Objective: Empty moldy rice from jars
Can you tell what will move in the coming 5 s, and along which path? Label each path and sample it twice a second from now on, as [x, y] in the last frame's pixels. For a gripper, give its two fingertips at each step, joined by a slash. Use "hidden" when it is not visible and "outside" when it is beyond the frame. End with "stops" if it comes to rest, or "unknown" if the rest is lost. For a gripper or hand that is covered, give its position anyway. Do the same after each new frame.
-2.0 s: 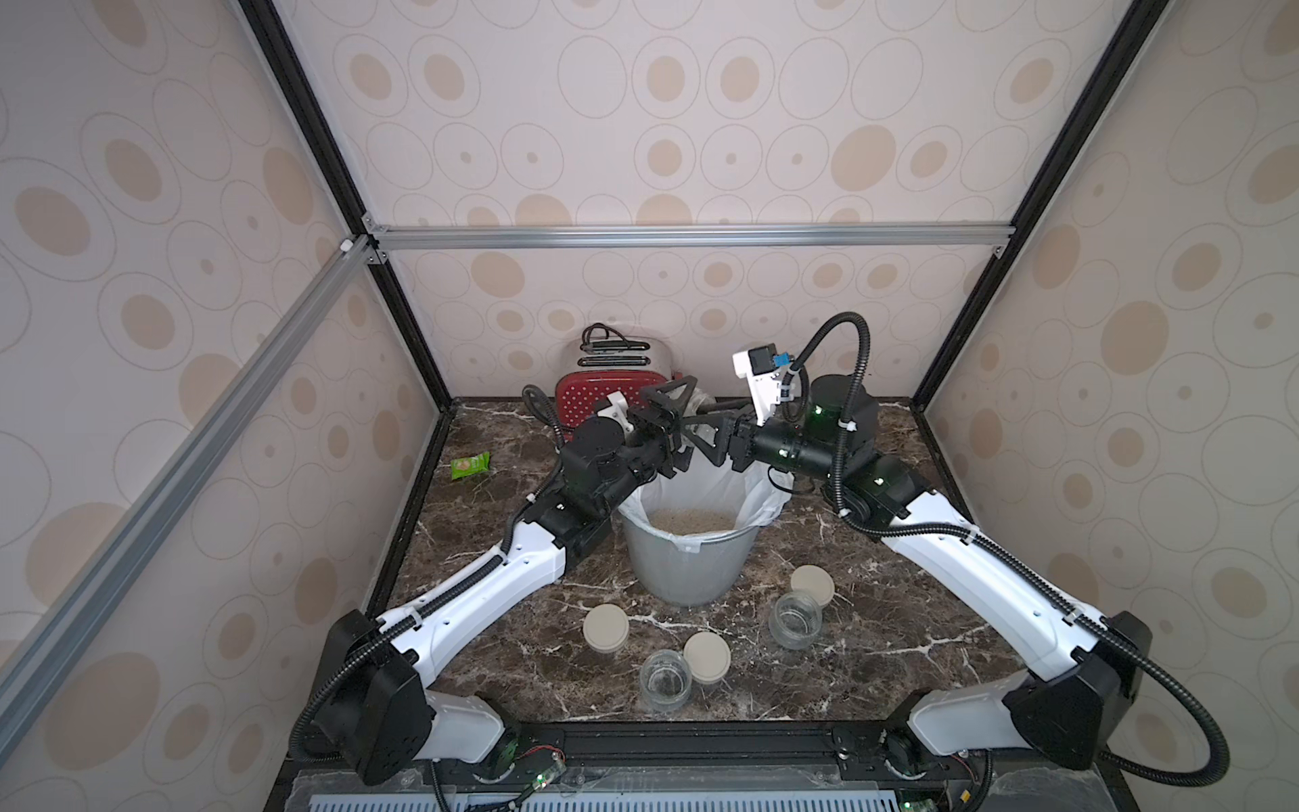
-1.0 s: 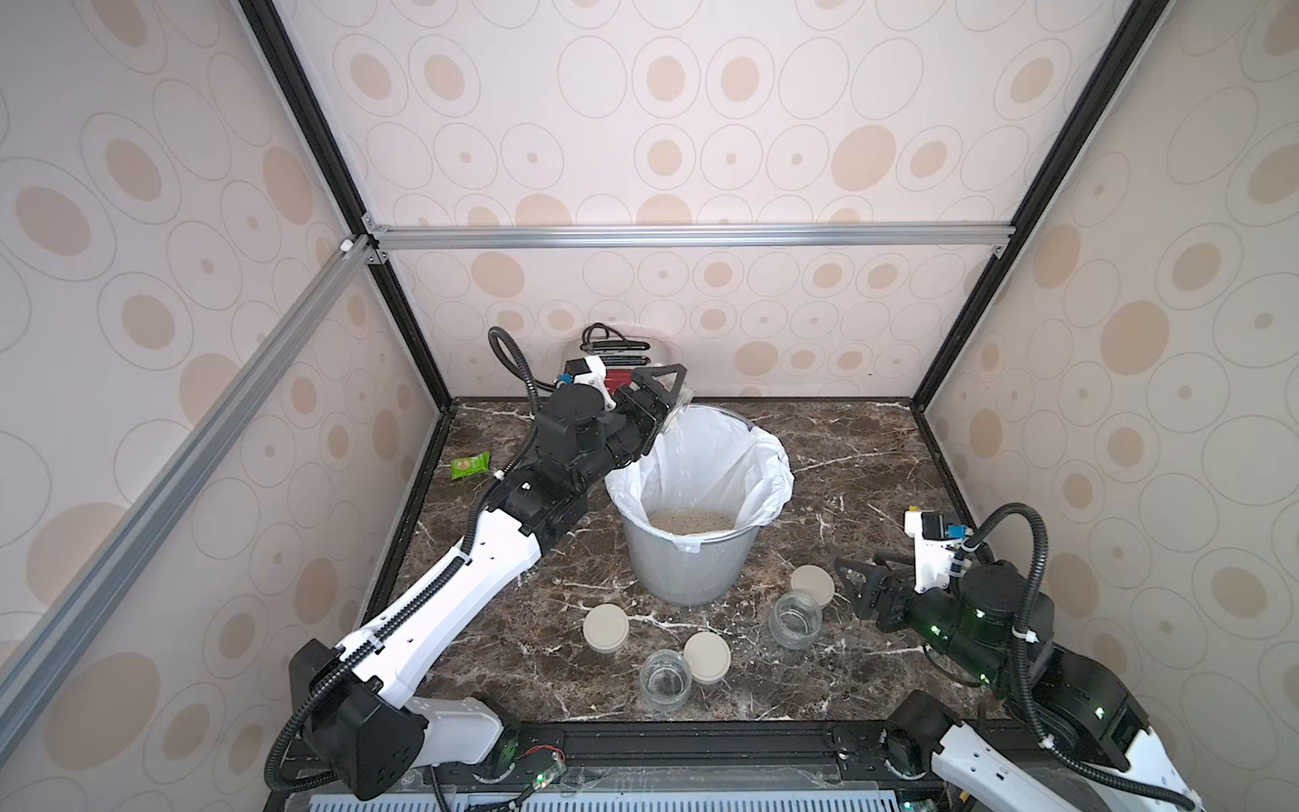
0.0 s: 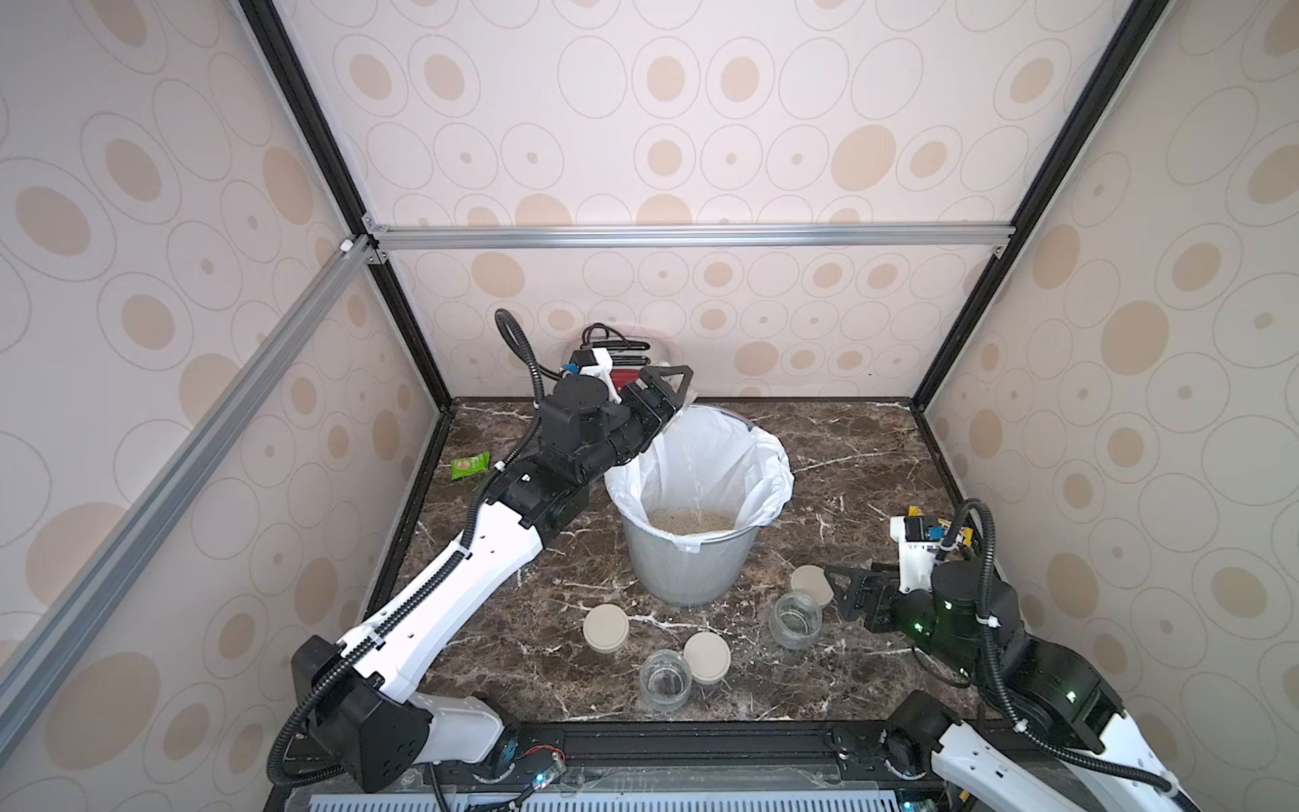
clear glass jar: [658, 400] [658, 396] [655, 389] [654, 384] [654, 383] [656, 381] [667, 381] [678, 380] [697, 406] [703, 430] [699, 430]
robot's left gripper: [664, 402]/[686, 371] [662, 399]/[687, 369] [660, 390]/[687, 361] [658, 382]/[687, 354] [655, 387]/[688, 363] [652, 381]/[689, 362] [658, 375]/[699, 363] [673, 374]/[720, 375] [685, 390]/[735, 414] [680, 405]/[727, 434] [683, 410]/[730, 434]

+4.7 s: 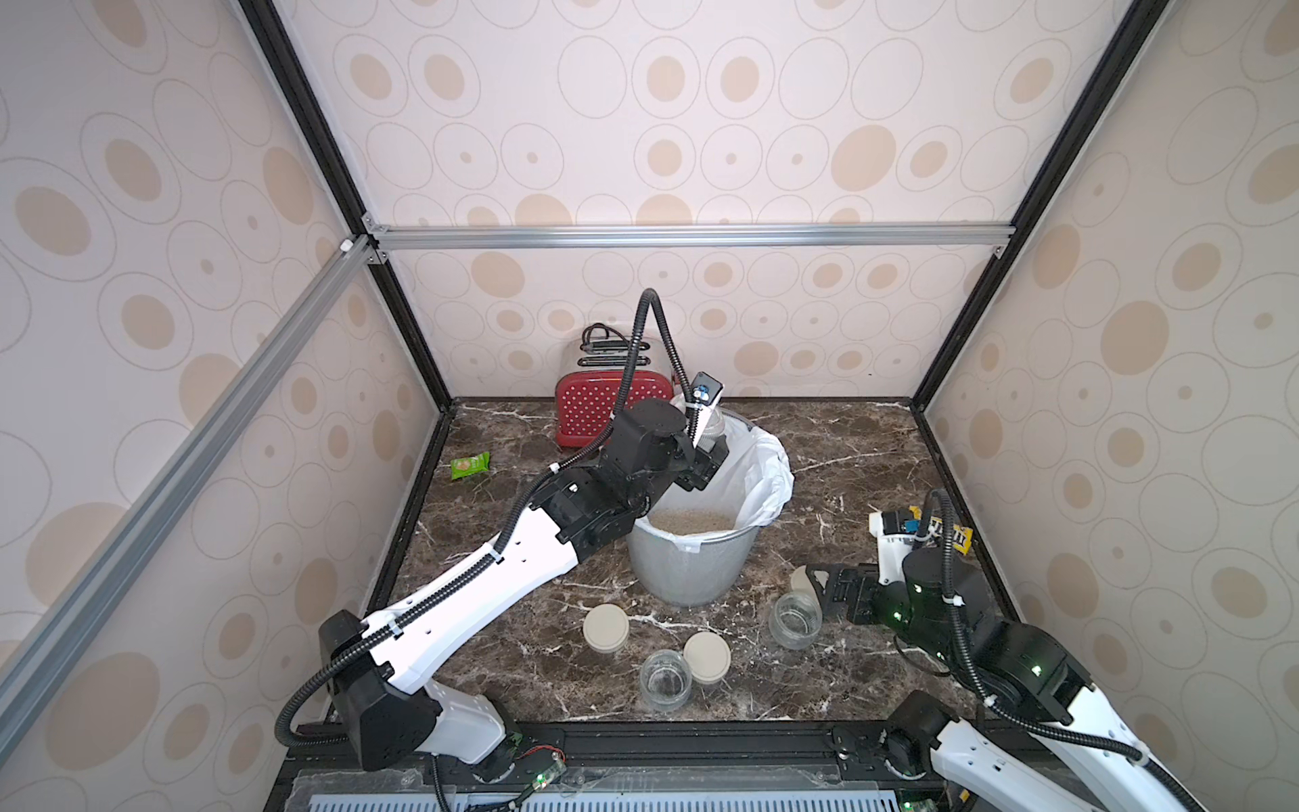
clear glass jar: [700, 434] [697, 427] [685, 418] [672, 410] [662, 402] [651, 395] [650, 392] [663, 393] [678, 396] stops
robot's left gripper: [676, 406]/[722, 436] [684, 408]/[732, 432] [676, 410]/[725, 429] [659, 402]/[707, 411] [662, 400]/[713, 415] [662, 401]/[711, 405] [657, 400]/[676, 374] [681, 393]/[680, 361] [695, 396]/[690, 363] stops
robot's right gripper: [811, 566]/[860, 567] [802, 564]/[851, 563] [796, 562]/[845, 560] [793, 561]/[842, 559] [791, 560]/[839, 557] [794, 551]/[840, 543] [739, 465]/[758, 444] [699, 428]/[709, 415] [708, 412]/[723, 397] [687, 391]/[701, 378] [685, 386]/[687, 384]

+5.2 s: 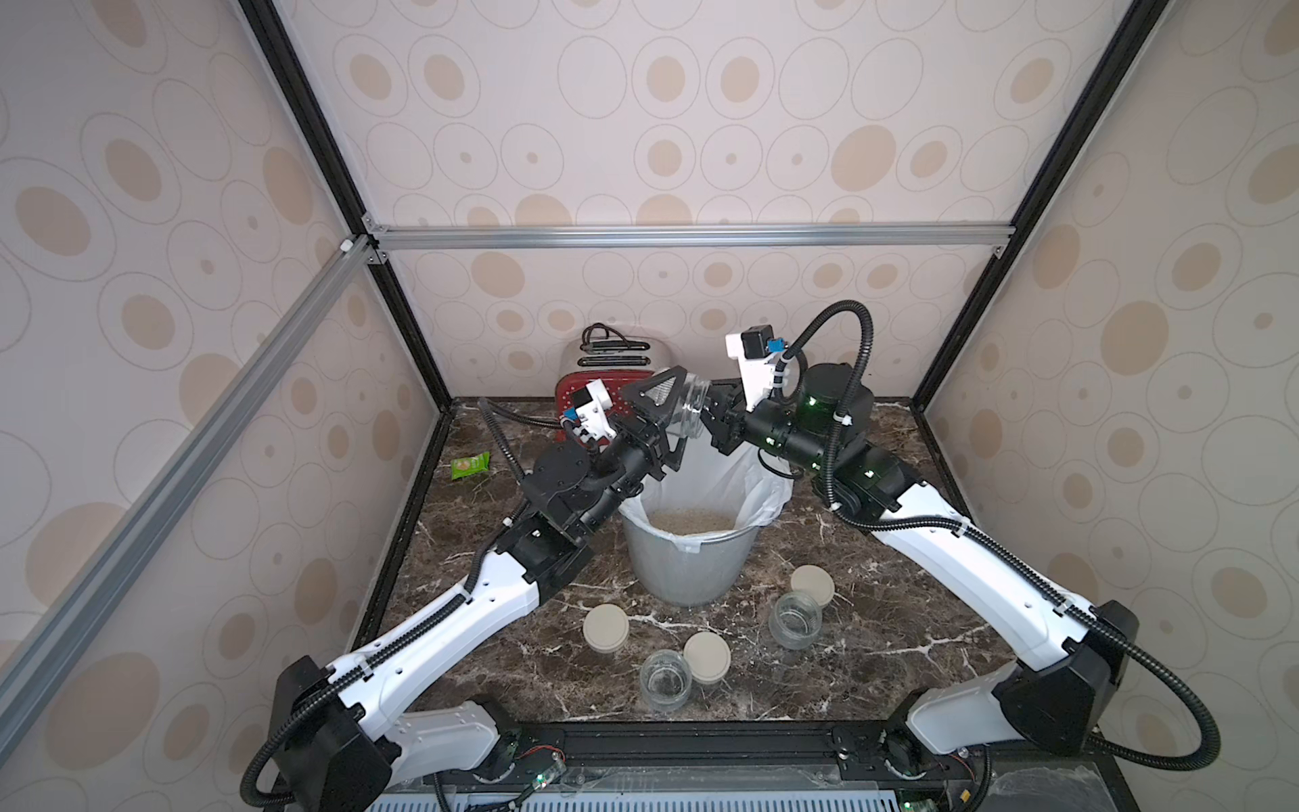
clear glass jar: [676, 402] [670, 396] [559, 461] [529, 535] [534, 562] hidden hidden [581, 577] stops
robot's left gripper: [690, 411]/[681, 371] [564, 446]/[579, 413] [410, 518]/[455, 486] [352, 559]/[403, 524] [353, 565]/[406, 530] [354, 569]/[407, 534] [358, 570]/[411, 535] [361, 569]/[414, 534] stops
robot's right gripper: [683, 386]/[686, 384] [672, 381]/[674, 379] [550, 441]/[553, 437] [533, 511]/[535, 508] [538, 538]/[539, 534] [550, 548]/[551, 544] [570, 553]/[571, 550] [580, 555]/[581, 552] [581, 555]/[583, 552] [582, 557]/[586, 544] [582, 558]/[587, 542]

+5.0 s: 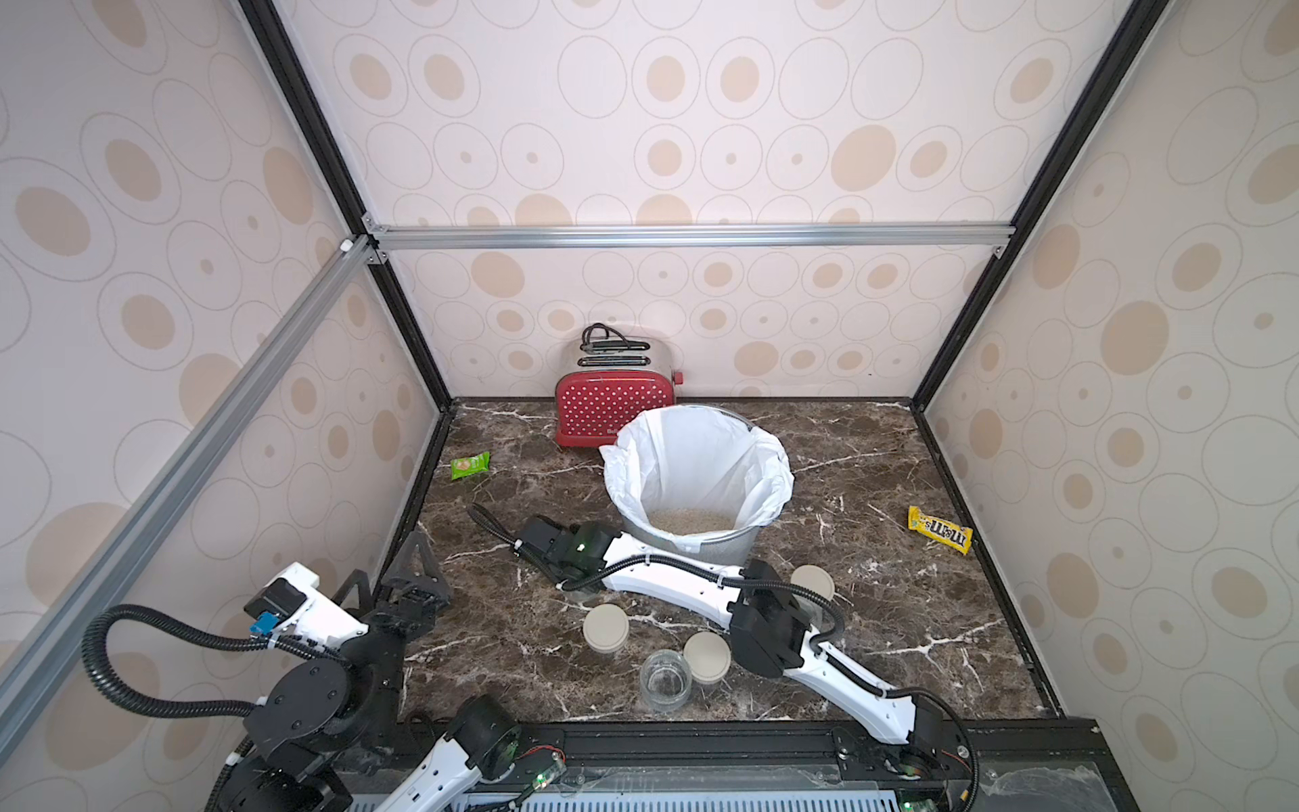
robot's left gripper: [369, 568]/[422, 533] [370, 567]/[423, 532] [376, 562]/[429, 527] [374, 560]/[429, 526] [362, 566]/[417, 530] [360, 561]/[420, 527] [385, 521]/[459, 495] [406, 504]/[485, 490] [406, 526]/[478, 509] [439, 549]/[497, 530] [452, 550]/[507, 531]
robot's right gripper: [582, 558]/[587, 542] [582, 561]/[589, 536] [576, 556]/[584, 530] [564, 553]/[573, 524] [558, 546]/[570, 515] [579, 505]/[596, 471] [702, 437]/[733, 408] [825, 430]/[864, 415] [861, 482]/[897, 476] [862, 538]/[895, 536] [846, 558]/[900, 559]

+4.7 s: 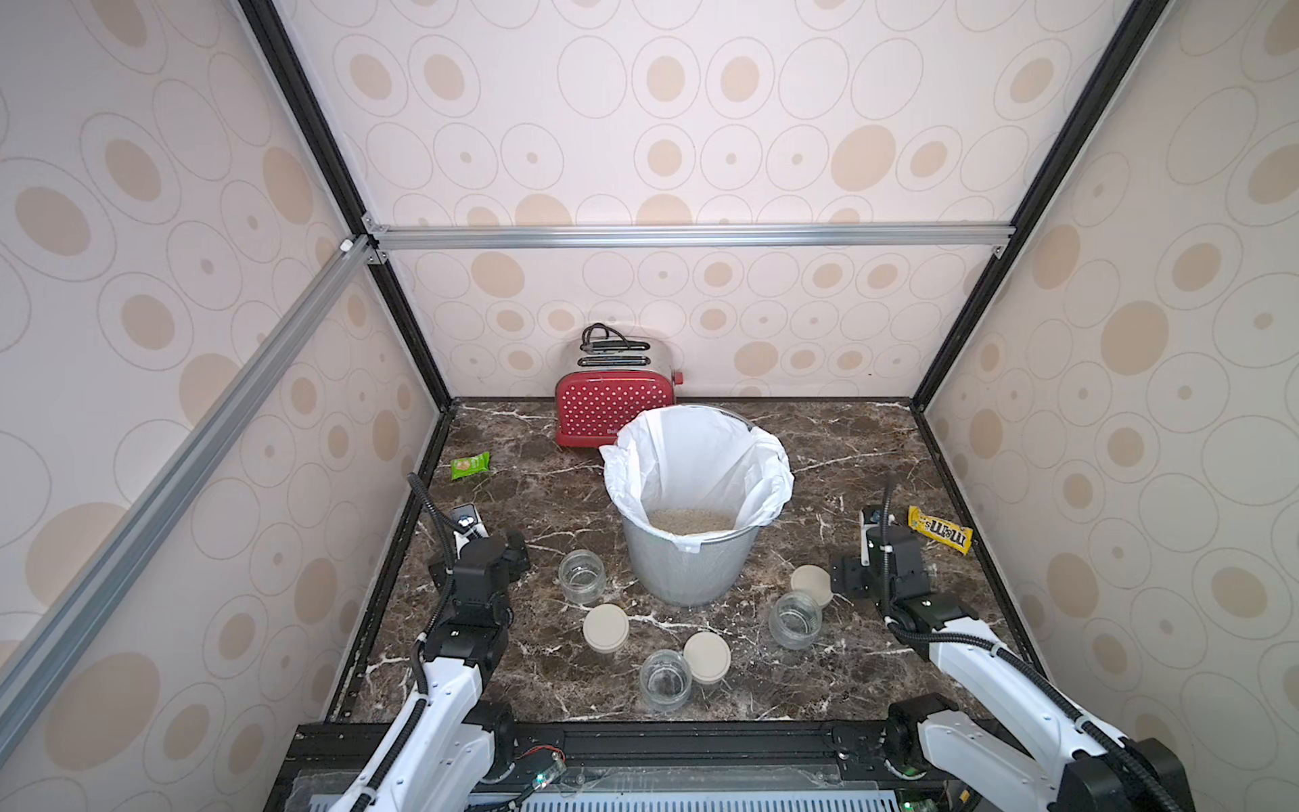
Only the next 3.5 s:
robot's left gripper: [449, 548]/[505, 529] [455, 553]/[508, 535] [465, 518]/[517, 506] stops
robot's right gripper: [845, 556]/[898, 554] [844, 550]/[898, 550] [849, 524]/[900, 529] [846, 505]/[895, 510] stops

